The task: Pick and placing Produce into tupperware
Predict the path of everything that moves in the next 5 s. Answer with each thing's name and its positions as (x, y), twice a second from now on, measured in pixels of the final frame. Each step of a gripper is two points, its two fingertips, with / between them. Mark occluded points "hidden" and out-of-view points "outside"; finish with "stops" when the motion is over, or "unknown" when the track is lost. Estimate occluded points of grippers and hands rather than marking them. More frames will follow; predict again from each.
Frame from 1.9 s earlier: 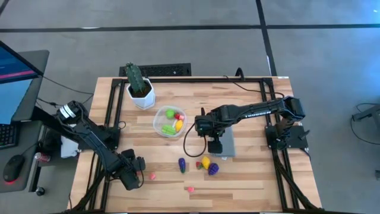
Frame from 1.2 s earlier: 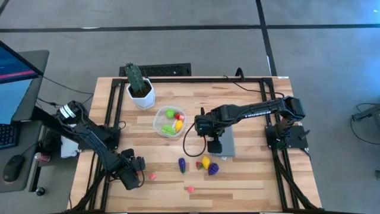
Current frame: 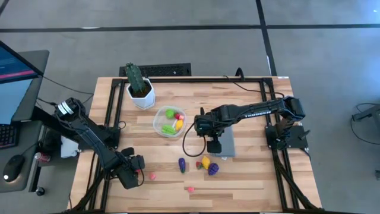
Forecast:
red toy apple: (137, 172) (137, 172) (137, 172) (137, 172) (137, 172) (138, 172) (142, 165) (151, 145) (156, 128) (162, 119) (169, 118)
robot's left gripper: (136, 166)/(137, 173) (137, 166)/(138, 173) (137, 166)/(137, 172) (136, 167)/(137, 172) (136, 166)/(137, 172) (137, 166)/(138, 172) (144, 161)/(146, 166) (152, 140)/(154, 145) (155, 125)/(158, 130) (162, 115)/(164, 120) (169, 116)/(171, 121)

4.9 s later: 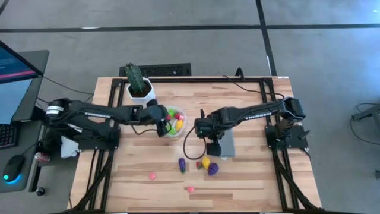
robot's left gripper: (168, 115)/(170, 120) (172, 118)/(174, 123) (172, 117)/(174, 123) (171, 114)/(173, 121) (160, 107)/(162, 115) (156, 108)/(158, 115) stops
robot's right gripper: (209, 148)/(210, 136) (210, 151)/(210, 138) (210, 151)/(210, 138) (214, 151)/(214, 138) (217, 160)/(218, 147) (217, 176)/(217, 163) (217, 175)/(214, 162) stops

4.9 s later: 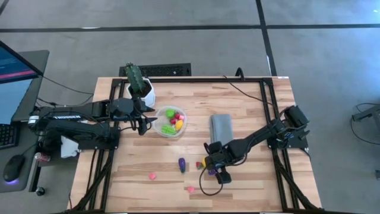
purple toy grapes: (213, 169) hidden hidden hidden hidden hidden hidden (214, 174) (209, 166) (199, 147) (188, 127)
robot's right gripper: (215, 175)/(212, 161) (213, 175)/(210, 160) (213, 176)/(211, 162) (213, 174)/(212, 162) (213, 173)/(213, 162) (214, 173)/(213, 163) (214, 173)/(213, 164) (217, 179)/(216, 170) (210, 175)/(209, 165) (195, 156)/(194, 148) (186, 132)/(187, 124)

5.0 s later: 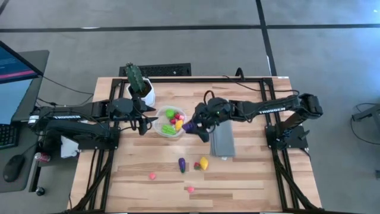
purple toy grapes: (188, 127) (184, 113) (175, 116) (167, 117) (163, 120) (163, 121) (161, 124) stops
robot's left gripper: (156, 110)/(158, 117) (158, 108)/(160, 115) (159, 105)/(161, 113) (152, 100)/(154, 108) (146, 96)/(148, 104) (146, 97)/(148, 104) (146, 98)/(148, 105) (146, 103)/(148, 110) (146, 111)/(147, 118) (149, 115)/(149, 123) (163, 132)/(162, 140)
robot's right gripper: (186, 132)/(187, 124) (182, 115)/(184, 107) (171, 120)/(174, 113) (164, 121)/(167, 114) (161, 124)/(164, 117) (161, 125)/(163, 118) (159, 127)/(163, 116) (165, 123)/(168, 112) (181, 122)/(181, 110) (195, 125)/(196, 114) (209, 126)/(211, 115)

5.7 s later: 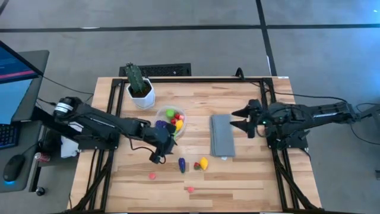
robot's left gripper: (177, 146)/(173, 153) (181, 154)/(176, 160) (183, 157)/(177, 162) (186, 160)/(179, 164) (185, 163)/(178, 166) (184, 164)/(177, 168) (182, 165)/(176, 168) (181, 165)/(177, 168) (184, 161)/(180, 165) (190, 150)/(186, 154) (178, 135)/(176, 140)
robot's right gripper: (230, 123)/(232, 113) (236, 121)/(238, 112) (240, 121)/(241, 113) (242, 125)/(242, 116) (243, 127)/(242, 118) stops

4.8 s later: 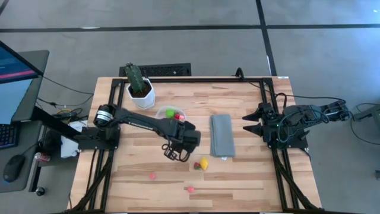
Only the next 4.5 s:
robot's left gripper: (184, 142)/(181, 146) (175, 126)/(173, 130) (172, 115)/(171, 119) (176, 113)/(175, 117) (177, 112)/(176, 116) (175, 115)/(174, 119) (175, 117)/(174, 121) (175, 116)/(173, 121) (172, 115)/(171, 121) (169, 114)/(168, 120)

